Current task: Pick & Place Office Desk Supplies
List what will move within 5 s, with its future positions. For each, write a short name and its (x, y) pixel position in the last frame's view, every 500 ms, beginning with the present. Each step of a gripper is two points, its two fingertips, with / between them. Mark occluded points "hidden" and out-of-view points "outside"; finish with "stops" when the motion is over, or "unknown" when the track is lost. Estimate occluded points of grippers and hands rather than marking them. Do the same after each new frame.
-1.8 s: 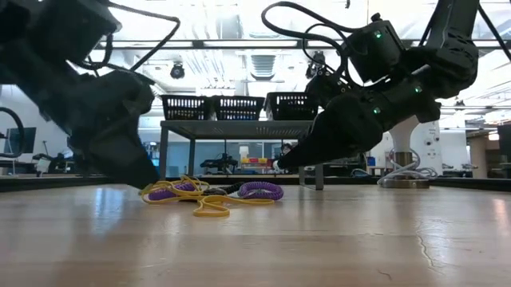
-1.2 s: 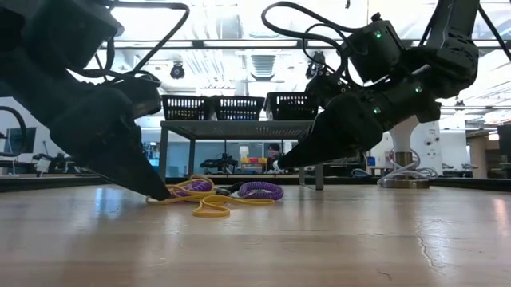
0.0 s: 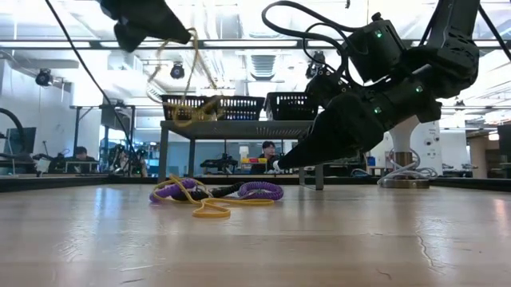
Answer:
yellow rubber band: (177, 70) (151, 118) (124, 167) (101, 191) (101, 198) (101, 199) (101, 199) (100, 197) (102, 175) (134, 94) hidden
yellow rubber band: (194, 100) (171, 134) (148, 169) (129, 193) stops
robot's left gripper: (189, 41)/(189, 40) (136, 98)/(137, 98) (128, 149)/(129, 148) (103, 187)/(106, 175) (70, 166)/(71, 160) (93, 177)/(103, 173) (54, 198)/(56, 195) (84, 206)/(87, 203) (80, 164)/(80, 164) (159, 27)/(159, 27) (189, 17)/(189, 17)

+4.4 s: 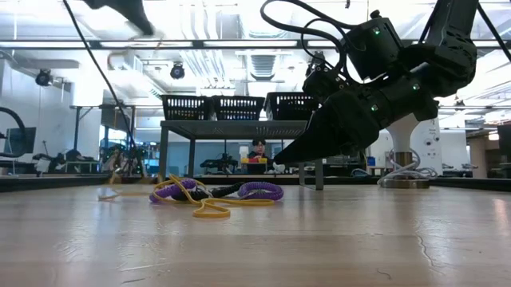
purple spiral hair tie: (260, 191) (260, 191) (260, 191) (260, 191) (260, 191) (260, 191) (260, 191) (252, 144) (244, 97) (233, 57) (239, 86)
robot's left gripper: (151, 40)/(151, 40) (189, 10)/(189, 10) (182, 76)/(183, 76) (189, 72)/(195, 71) (196, 51)/(200, 44) (155, 125)/(163, 116) (164, 126)/(173, 119) (166, 132)/(175, 125) stops
robot's right gripper: (276, 162)/(276, 162) (276, 161)/(276, 162) (274, 157)/(274, 158) (273, 155)/(273, 156) (268, 145)/(268, 146) (247, 138)/(248, 143) (237, 151)/(245, 155) (277, 193)/(280, 191) (275, 165)/(275, 165) (239, 44)/(240, 45) (241, 85)/(244, 85)

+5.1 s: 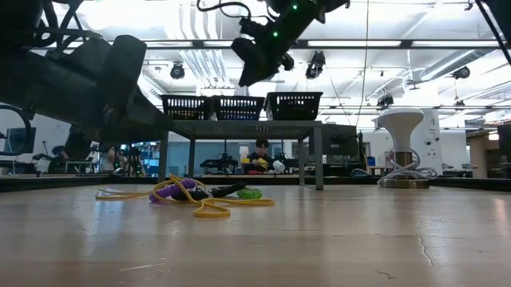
green hair tie: (249, 194) (249, 194) (249, 194) (248, 194) (257, 175) (246, 112) (229, 61) hidden hidden hidden hidden
robot's right gripper: (240, 86)/(246, 86) (236, 72)/(242, 73) (266, 163)/(272, 163) (250, 175)/(258, 177) (264, 195)/(265, 195) (256, 96)/(256, 96) (230, 77)/(230, 77) (232, 106)/(234, 106) (232, 67)/(239, 68) (283, 66)/(284, 71) (288, 130)/(288, 135)

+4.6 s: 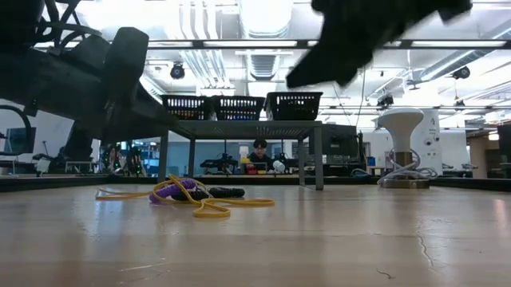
yellow rubber band: (129, 195) (129, 195) (129, 195) (139, 178) (164, 135) (184, 73) (194, 66) hidden hidden hidden hidden
robot's left gripper: (169, 131)/(178, 121) (175, 142)/(184, 135) (118, 166)/(120, 167) (161, 190)/(163, 195) (176, 183)/(176, 184) (192, 23)/(193, 23) (190, 46)/(191, 46) (188, 80)/(193, 80) (198, 77)/(203, 72) (165, 113)/(166, 104) (199, 154)/(207, 148)
robot's right gripper: (288, 78)/(289, 85) (287, 150)/(287, 152) (281, 200)/(280, 197) (254, 168)/(256, 164) (253, 172)/(254, 169) (255, 177)/(257, 174) (257, 181)/(258, 178) (258, 185)/(260, 183) (259, 187)/(260, 185) (258, 186)/(259, 185) (257, 183)/(257, 181)

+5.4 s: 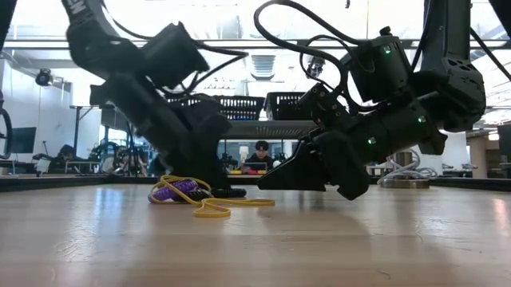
yellow rubber band: (228, 206) (228, 206) (228, 206) (228, 206) (228, 206) (228, 206) (228, 206) (228, 206) (229, 201) (237, 175) (260, 151)
black hair tie: (228, 193) (224, 187) (244, 61) hidden hidden hidden hidden hidden hidden hidden hidden
robot's left gripper: (216, 194)/(226, 193) (221, 180)/(222, 181) (243, 55)/(244, 55) (229, 92)/(234, 93) (233, 59)/(241, 56) (196, 74)/(199, 64) (165, 118)/(167, 109) (176, 120)/(180, 114) (181, 117)/(184, 114) (200, 88)/(201, 85) (257, 81)/(265, 79)
robot's right gripper: (260, 186)/(260, 184) (260, 185)/(260, 184) (259, 184)/(260, 183) (259, 184)/(260, 183) (259, 183)/(259, 182) (238, 143)/(239, 143) (243, 140)/(241, 139) (263, 201)/(254, 193) (253, 206)/(251, 204) (250, 127)/(250, 127) (276, 75)/(276, 75)

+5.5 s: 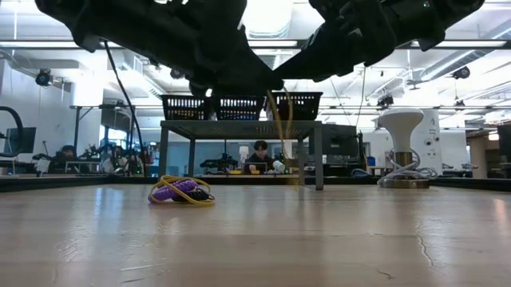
yellow rubber band: (283, 128) (257, 79) (230, 31) (209, 33) (192, 69) (185, 92) (192, 96) (196, 99) hidden hidden hidden
robot's left gripper: (271, 90)/(282, 84) (271, 88)/(271, 88) (226, 5)/(226, 5) (199, 37)/(199, 38) (190, 77)/(194, 78) (178, 78)/(188, 75) (193, 72)/(202, 73) (183, 96)/(197, 91) (167, 89)/(188, 79) (150, 96)/(170, 86) (141, 78)/(160, 67)
robot's right gripper: (275, 75)/(275, 75) (276, 75)/(276, 75) (302, 55)/(300, 56) (306, 61)/(304, 62) (305, 61)/(304, 62) (294, 75)/(292, 76) (270, 87)/(269, 88) (274, 90)/(273, 91) stops

